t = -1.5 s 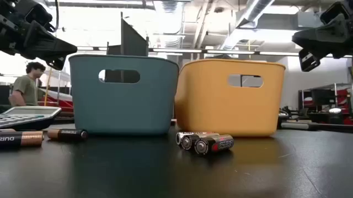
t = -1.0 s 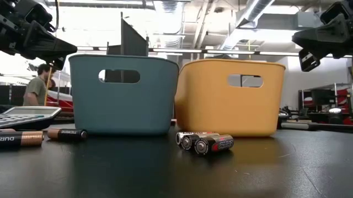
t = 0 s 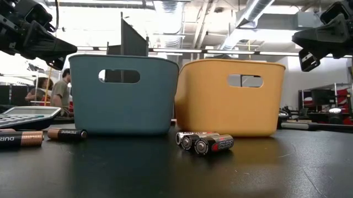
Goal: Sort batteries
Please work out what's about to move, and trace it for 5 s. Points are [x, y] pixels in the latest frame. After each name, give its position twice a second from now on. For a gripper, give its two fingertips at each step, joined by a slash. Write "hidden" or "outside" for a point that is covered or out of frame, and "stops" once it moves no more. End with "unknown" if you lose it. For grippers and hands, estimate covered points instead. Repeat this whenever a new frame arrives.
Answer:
left gripper: [77, 50]/[61, 69] [74, 25]/[59, 39] [72, 0]/[57, 8] [85, 0]/[68, 30] outside outside outside [3, 131]/[15, 128] [2, 134]/[10, 131] [1, 137]/[5, 134] [0, 141]/[0, 137]
right gripper: [303, 70]/[292, 38] [303, 69]/[292, 34] [303, 68]/[291, 29] [302, 65]/[287, 27] [301, 65]/[284, 28] stops

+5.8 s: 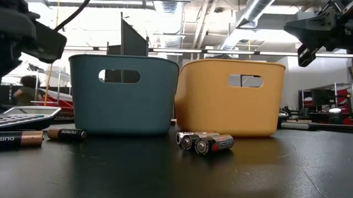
copper and black Duracell battery: [17, 139] [17, 139] [17, 139] [17, 139] [17, 139] [17, 139] [17, 139] [17, 139] [15, 140] [14, 140] [12, 111]
left gripper: [0, 113]/[0, 111] [52, 91]/[50, 90] [104, 68]/[100, 68] [96, 58]/[94, 57] [48, 55]/[50, 54] [7, 89]/[18, 87] [0, 129]/[17, 122] [1, 146]/[16, 136] [5, 152]/[14, 143] [7, 151]/[13, 145] [3, 120]/[9, 115]

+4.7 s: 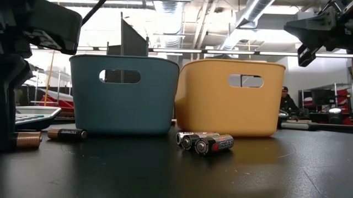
copper and black Duracell battery: [14, 140] [11, 91] [105, 32] hidden hidden hidden hidden hidden hidden hidden hidden
teal plastic basket: [124, 95] [124, 95] [124, 95] [124, 95] [125, 95] [125, 95] [125, 95] [125, 95] [125, 95] [129, 95] [131, 95]
left gripper: [7, 151]/[13, 145] [1, 99]/[7, 96] [101, 37]/[96, 36] [122, 42]/[115, 42] [82, 27]/[80, 25] [45, 89]/[52, 84] [47, 136]/[57, 121] [49, 143]/[59, 127] [60, 142]/[69, 126] [62, 143]/[69, 132] [61, 144]/[67, 137]
right gripper: [301, 66]/[283, 28] [301, 66]/[283, 28] [301, 68]/[283, 31] [301, 71]/[283, 35] [302, 73]/[283, 41] [302, 73]/[283, 41] [302, 73]/[283, 40] [302, 73]/[283, 40] [302, 73]/[283, 40] [302, 73]/[283, 40] [301, 72]/[284, 37]

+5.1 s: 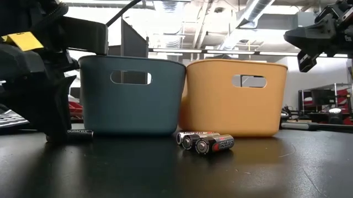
copper and black Duracell battery: [70, 135] [74, 97] [120, 22] hidden hidden hidden hidden hidden hidden hidden hidden
silver and black Energizer battery: [215, 144] [215, 144] [215, 144] [215, 144] [215, 144] [215, 144] [215, 144] [218, 145] [225, 146] [226, 147] [225, 78]
left gripper: [61, 144]/[66, 137] [62, 102]/[68, 98] [119, 32]/[121, 30] [144, 54]/[138, 50] outside outside outside outside outside outside outside
right gripper: [301, 71]/[284, 36] [301, 71]/[284, 36] [301, 69]/[286, 32] [301, 58]/[290, 17] [291, 48]/[283, 18] [260, 71]/[280, 60] [228, 95]/[278, 102] [206, 125]/[245, 137] [219, 145]/[250, 154] [220, 150]/[240, 156] [217, 79]/[237, 86]

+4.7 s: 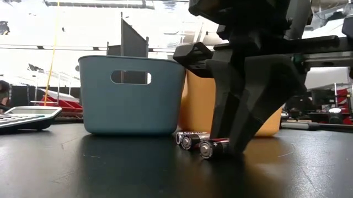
silver and black Energizer battery: [222, 147] [227, 32] [228, 34] hidden hidden hidden hidden hidden hidden hidden hidden
silver and black Energizer battery: [201, 141] [201, 141] [201, 141] [201, 141] [201, 141] [201, 141] [208, 141] [222, 142] [228, 127] [228, 100] [227, 74]
right gripper: [216, 150]/[235, 154] [217, 32]/[239, 41] [222, 34]/[231, 38] [218, 35]/[228, 33] [207, 58]/[234, 58] [198, 103]/[232, 111] [194, 137]/[223, 147] [199, 147]/[218, 153] [203, 132]/[217, 135] [202, 106]/[217, 107] [202, 79]/[217, 79]

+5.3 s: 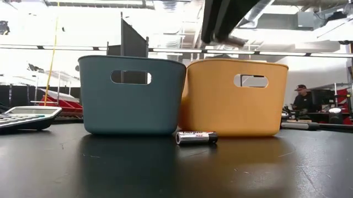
right gripper: [206, 43]/[220, 41] [214, 45]/[223, 45] [207, 54]/[221, 54] outside [183, 88]/[202, 90] [188, 114]/[207, 122] [184, 101]/[209, 112] [179, 108]/[209, 124] [178, 128]/[207, 148] [182, 131]/[204, 148] [190, 139]/[204, 148]

